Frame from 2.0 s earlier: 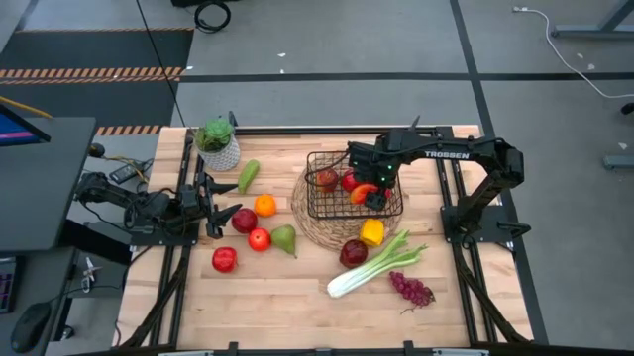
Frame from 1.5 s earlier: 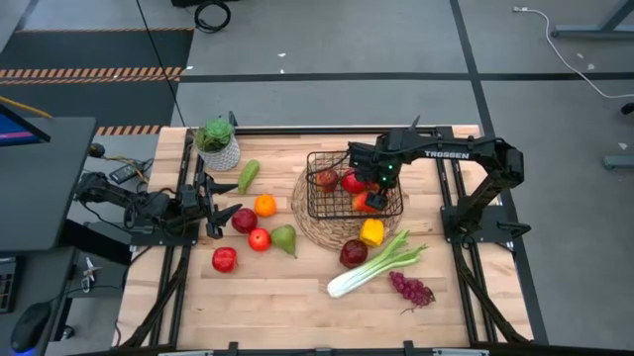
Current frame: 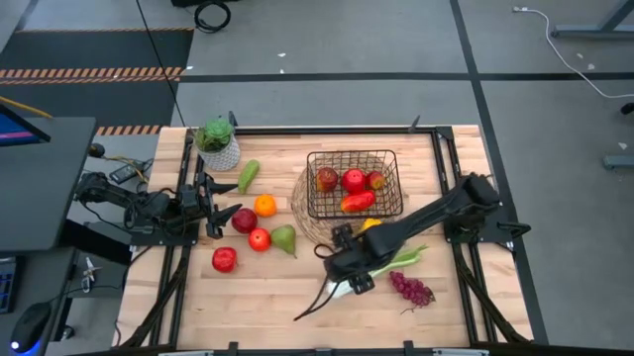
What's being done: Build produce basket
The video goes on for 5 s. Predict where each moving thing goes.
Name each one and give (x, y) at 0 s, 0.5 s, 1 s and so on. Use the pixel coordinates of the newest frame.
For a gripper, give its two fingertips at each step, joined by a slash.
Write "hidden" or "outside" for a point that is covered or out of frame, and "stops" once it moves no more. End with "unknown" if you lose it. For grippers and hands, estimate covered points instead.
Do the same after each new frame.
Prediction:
red-orange mango: (358, 201) (358, 200) (358, 200) (358, 199) (358, 199) (358, 199) (358, 200) (369, 200) stops
dark red apple: hidden hidden hidden hidden hidden (329, 207) (328, 188) (336, 196) stops
robot's right gripper: (347, 274)/(337, 248) (360, 266)/(345, 245) (362, 263)/(346, 243) (350, 260)/(337, 239) (337, 236)/(333, 210) (332, 220)/(329, 194) (333, 197)/(327, 175) (343, 149)/(346, 135) (335, 181)/(342, 163) (336, 198)/(344, 179) (344, 231)/(345, 207)

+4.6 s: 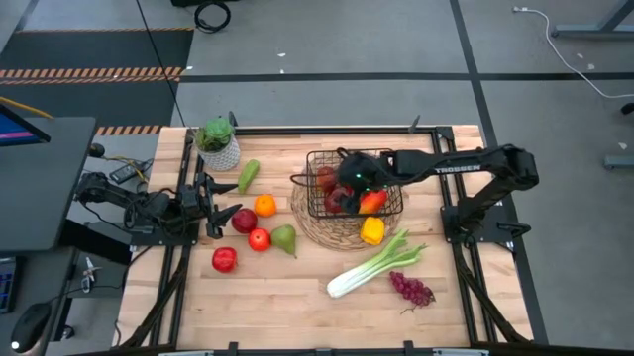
yellow bell pepper: (372, 230) (372, 230) (372, 230) (372, 230) (371, 230) (367, 229) hidden (331, 213) (327, 196) (328, 183) (335, 183)
robot's right gripper: (335, 200)/(342, 180) (350, 242)/(346, 217) (378, 252)/(357, 238) (383, 245)/(360, 234) (384, 240)/(361, 230) (375, 237)/(358, 230) (342, 253)/(328, 235) (323, 231)/(327, 211) (315, 195)/(329, 184) (314, 182)/(328, 175) (322, 183)/(335, 174)

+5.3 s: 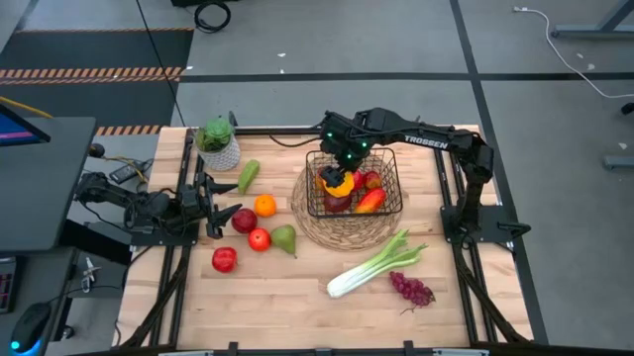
yellow bell pepper: (339, 183) (345, 185) (337, 165) (340, 165) (357, 165) (371, 172) (376, 184) (373, 185) stops
robot's right gripper: (327, 186)/(339, 176) (334, 189)/(345, 177) (332, 173)/(336, 153) (338, 176)/(336, 155) (352, 172)/(347, 151) (367, 186)/(364, 166) (371, 197)/(372, 179) (368, 194)/(372, 171) (339, 192)/(343, 168) (341, 226)/(340, 197) (367, 249)/(366, 220)

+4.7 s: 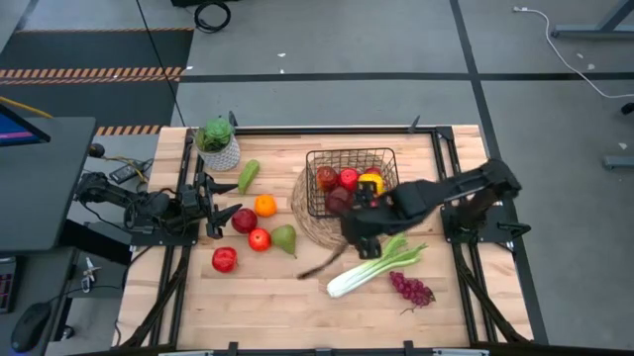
robot's left gripper: (238, 185)/(241, 204) (238, 185)/(241, 204) (237, 185)/(240, 203) (239, 186)/(238, 200) (242, 189)/(247, 203) (240, 225)/(243, 241) (220, 251)/(219, 271) (215, 255)/(212, 280) (218, 249)/(214, 274) (229, 243)/(224, 268) (236, 245)/(226, 270)
robot's right gripper: (352, 235)/(351, 206) (373, 259)/(370, 229) (366, 274)/(362, 246) (369, 282)/(362, 253) (372, 277)/(364, 249) (365, 267)/(361, 239) (359, 255)/(357, 228) stops

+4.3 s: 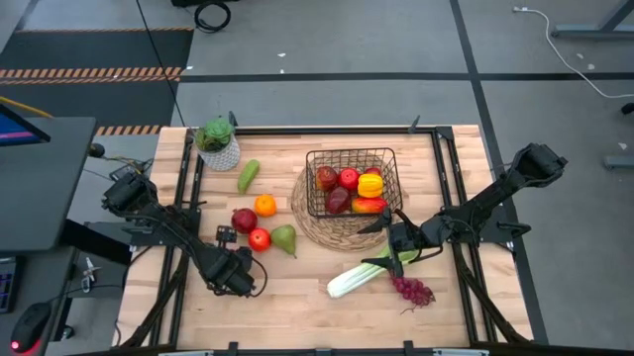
red pomegranate: hidden hidden hidden hidden hidden hidden hidden hidden hidden (293, 218) (309, 211)
robot's left gripper: (228, 242)/(224, 267) (228, 239)/(222, 265) (234, 250)/(228, 276) (243, 256)/(238, 283) (241, 258)/(247, 283) (240, 259)/(249, 283) (240, 260)/(246, 283) (236, 254)/(239, 276) (281, 222)/(279, 247) (307, 212)/(289, 223) (318, 201)/(304, 216)

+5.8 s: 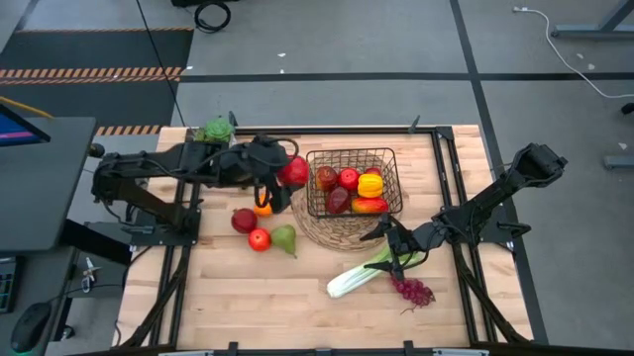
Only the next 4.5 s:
red pomegranate: (293, 172) (297, 178) (295, 179) (285, 209) (291, 214) (310, 203) (328, 191) (347, 178) stops
robot's left gripper: (294, 160)/(305, 184) (302, 172)/(310, 189) (300, 173)/(308, 184) (295, 205)/(291, 226) (287, 204)/(281, 233) (311, 198)/(306, 227) (336, 175)/(334, 200) (351, 160)/(355, 182) (347, 168)/(349, 189) (341, 170)/(341, 192)

